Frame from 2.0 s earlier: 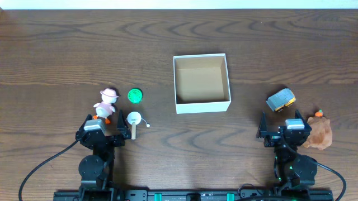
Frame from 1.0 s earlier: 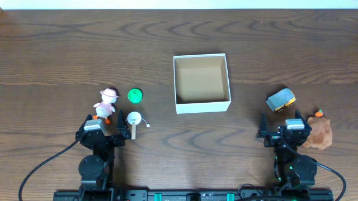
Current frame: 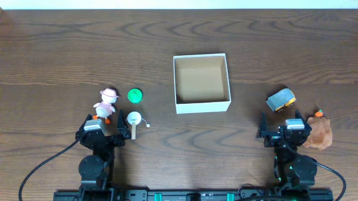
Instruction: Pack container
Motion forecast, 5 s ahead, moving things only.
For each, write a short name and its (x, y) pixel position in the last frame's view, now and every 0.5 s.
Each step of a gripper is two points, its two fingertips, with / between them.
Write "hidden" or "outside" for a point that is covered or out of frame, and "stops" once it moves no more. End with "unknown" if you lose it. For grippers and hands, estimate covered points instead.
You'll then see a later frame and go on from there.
blue and yellow toy truck: (281, 100) (281, 100) (281, 100) (281, 100) (281, 100) (281, 100) (281, 100) (280, 100) (275, 92) (257, 74) (213, 64)
robot's left gripper: (91, 116)/(120, 111) (91, 116)/(120, 111) (91, 116)/(120, 111) (93, 121)/(121, 116) (85, 109)/(117, 103) (91, 109)/(122, 104) stops
robot's right gripper: (263, 112)/(295, 111) (266, 111)/(299, 112) (267, 111)/(299, 112) (268, 110)/(299, 112) (273, 92)/(305, 97) (274, 90)/(301, 104) (271, 92)/(293, 108) (274, 93)/(288, 104) (276, 95)/(286, 102) (247, 55)/(259, 58) (211, 66)/(223, 67)

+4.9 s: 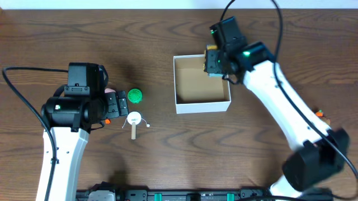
blue and yellow toy truck: (214, 61) (211, 77) (209, 79) stops
brown plush with orange on top: (317, 131) (317, 131) (317, 131) (317, 131) (316, 132) (312, 133) (287, 87) (213, 68) (203, 73) (210, 86) (215, 95)
robot's right gripper: (211, 62)/(223, 63) (204, 72)/(224, 74) (238, 53)/(267, 63) (311, 93)/(335, 114) (309, 119)/(331, 139) (314, 129)/(315, 130) (286, 80)/(288, 82) (204, 59)/(206, 58) (203, 95)/(211, 88) (196, 88)/(216, 71) (250, 47)/(282, 53)

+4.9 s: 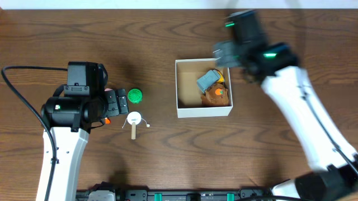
pink and white toy duck: (106, 105) (106, 105) (106, 105) (106, 105) (107, 104) (133, 74) (175, 66) (189, 68) (190, 72) (191, 77) (190, 77)
robot's left gripper: (92, 106)/(122, 101) (92, 103)/(122, 98) (84, 97)/(112, 94) (91, 107)/(117, 106) (104, 108)/(107, 108) (116, 72)/(117, 72) (174, 69)/(175, 69) (179, 65)/(180, 65) (180, 63)/(196, 73) (152, 60)/(179, 72) (107, 76)/(135, 74)
robot's right gripper: (228, 49)/(260, 47) (283, 77)/(309, 93) (277, 93)/(303, 107) stops

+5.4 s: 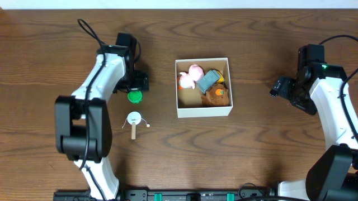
round green plastic toy: (135, 96) (133, 97) (134, 90) hidden (188, 103) stops
robot's left gripper: (117, 91)/(142, 90) (126, 99)/(139, 98) (127, 98)/(137, 97) (158, 72)/(172, 74) (181, 82)/(200, 90) (120, 79)/(146, 79) (113, 117)/(136, 112) (120, 131)/(140, 125) (123, 131)/(139, 126) (126, 129)/(137, 126) (129, 129)/(134, 127)

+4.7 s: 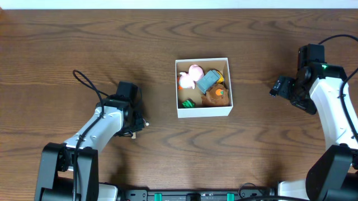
white rattle drum with wooden handle: (134, 123) (134, 123) (143, 102) hidden (190, 95) stops
robot's left gripper: (128, 129)/(136, 127) (130, 129)/(133, 128) (133, 112)/(135, 111) (185, 82)/(187, 83) (177, 80)/(197, 91) (113, 81)/(140, 77) (105, 83)/(131, 76) stops
robot's right gripper: (277, 94)/(303, 107) (277, 94)/(303, 107) (277, 94)/(303, 107) (277, 94)/(303, 107) (267, 90)/(293, 99) (231, 73)/(231, 73) (219, 86)/(219, 86) (213, 91)/(213, 91) (207, 90)/(207, 90) (205, 92)/(205, 92) (212, 84)/(214, 84)

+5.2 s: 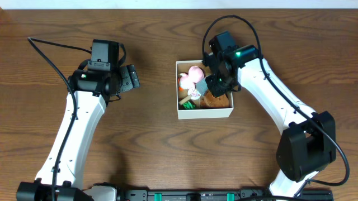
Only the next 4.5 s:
white cardboard box: (204, 89) (203, 88) (200, 84) stops
blue and yellow toy truck: (209, 84) (207, 82) (202, 74) (201, 73) (202, 73) stops
brown plush with orange on top: (215, 98) (214, 96) (209, 90) (207, 88) (209, 88) stops
pink and white toy duck: (191, 78) (190, 77) (186, 73) stops
round green plastic toy: (189, 106) (188, 105) (185, 100) (183, 98) (185, 99) stops
white rattle drum with wooden handle: (191, 96) (190, 95) (188, 91) stops
robot's left gripper: (105, 84)/(131, 77) (105, 84)/(131, 77) (105, 84)/(131, 77) (105, 84)/(131, 77) (105, 84)/(131, 77) (105, 84)/(131, 77) (101, 62)/(131, 58) (95, 86)/(125, 81) (92, 115)/(121, 108) (93, 117)/(122, 110)
robot's right gripper: (217, 89)/(217, 89) (220, 98)/(220, 98) (209, 83)/(209, 83) (215, 87)/(215, 87) (216, 85)/(221, 84) (218, 73)/(234, 71) (263, 54)/(292, 62) (266, 68)/(296, 78) (257, 103)/(289, 110) (259, 111)/(290, 118)

